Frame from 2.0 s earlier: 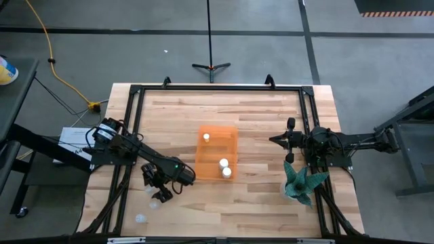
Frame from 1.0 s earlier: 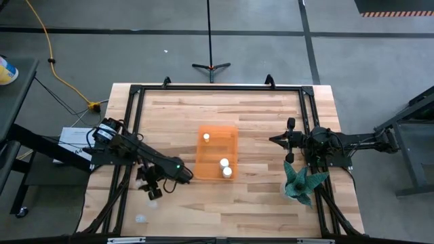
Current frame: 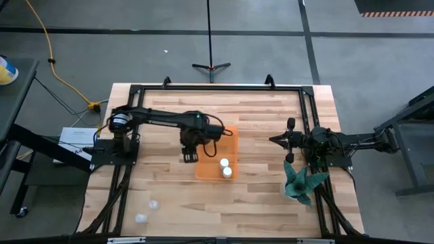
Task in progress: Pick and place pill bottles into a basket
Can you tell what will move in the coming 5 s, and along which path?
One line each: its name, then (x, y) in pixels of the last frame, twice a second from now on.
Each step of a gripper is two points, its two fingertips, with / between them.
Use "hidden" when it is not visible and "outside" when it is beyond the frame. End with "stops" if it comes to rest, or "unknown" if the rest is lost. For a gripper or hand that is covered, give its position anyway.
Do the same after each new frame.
robot's left gripper: (185, 144)/(186, 151) (198, 139)/(198, 147) (204, 146)/(204, 154) (204, 147)/(203, 156) (204, 145)/(202, 158) (200, 145)/(200, 159) (194, 140)/(195, 153) (178, 142)/(178, 155) (156, 171)/(150, 181) (150, 187)/(141, 195) (151, 200)/(141, 210)
robot's right gripper: (269, 139)/(269, 139) (269, 139)/(269, 139) (268, 140)/(268, 139) (268, 140)/(268, 140) (268, 140)/(268, 140) (268, 140)/(268, 140) (268, 140)/(268, 139) (269, 133)/(269, 132) stops

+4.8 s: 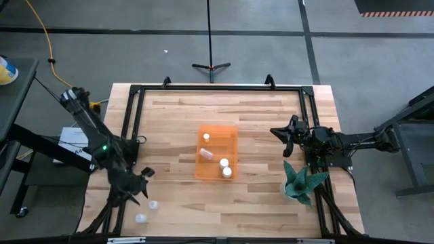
translucent pill bottle: (154, 205) (154, 205) (154, 205) (155, 204) (155, 204) (156, 203) (157, 203) (162, 198) (183, 180) (199, 165) (204, 165)
robot's left gripper: (148, 198)/(140, 206) (156, 197)/(144, 211) (160, 196)/(150, 209) (159, 197)/(151, 208) (161, 199)/(152, 209) (162, 198)/(154, 209) (161, 200)/(154, 208) (164, 198)/(158, 206) (188, 174)/(183, 182) (204, 161)/(199, 168) (207, 162)/(202, 169)

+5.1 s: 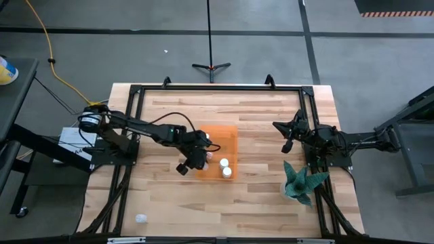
robot's left gripper: (208, 163)/(202, 169) (210, 159)/(203, 170) (193, 157)/(189, 169) (162, 180)/(169, 191) (139, 204)/(151, 211) (134, 218)/(146, 225) (137, 216)/(149, 222) (138, 216)/(149, 223) (150, 211)/(155, 217) (186, 162)/(187, 170) (209, 134)/(208, 142)
robot's right gripper: (273, 123)/(273, 123) (273, 123)/(273, 123) (273, 123)/(273, 123) (273, 123)/(273, 123) (272, 124)/(273, 124) (271, 130)/(271, 129) stops

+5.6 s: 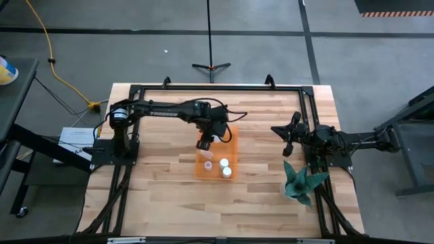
robot's left gripper: (215, 132)/(212, 140) (215, 133)/(213, 140) (218, 133)/(215, 143) (219, 134)/(215, 141) (203, 122)/(203, 129) (185, 125)/(187, 131) (183, 131)/(185, 135) (187, 133)/(187, 137) (174, 134)/(174, 137) (172, 139)/(172, 141) (172, 141)/(171, 142)
robot's right gripper: (271, 128)/(271, 128) (271, 127)/(271, 126) (271, 127)/(272, 126) (271, 127)/(271, 127) (272, 126)/(272, 126) (272, 126)/(272, 125) (272, 125)/(272, 125) (270, 134)/(270, 134) (270, 138)/(270, 138) (271, 138)/(271, 138) (278, 137)/(278, 137)

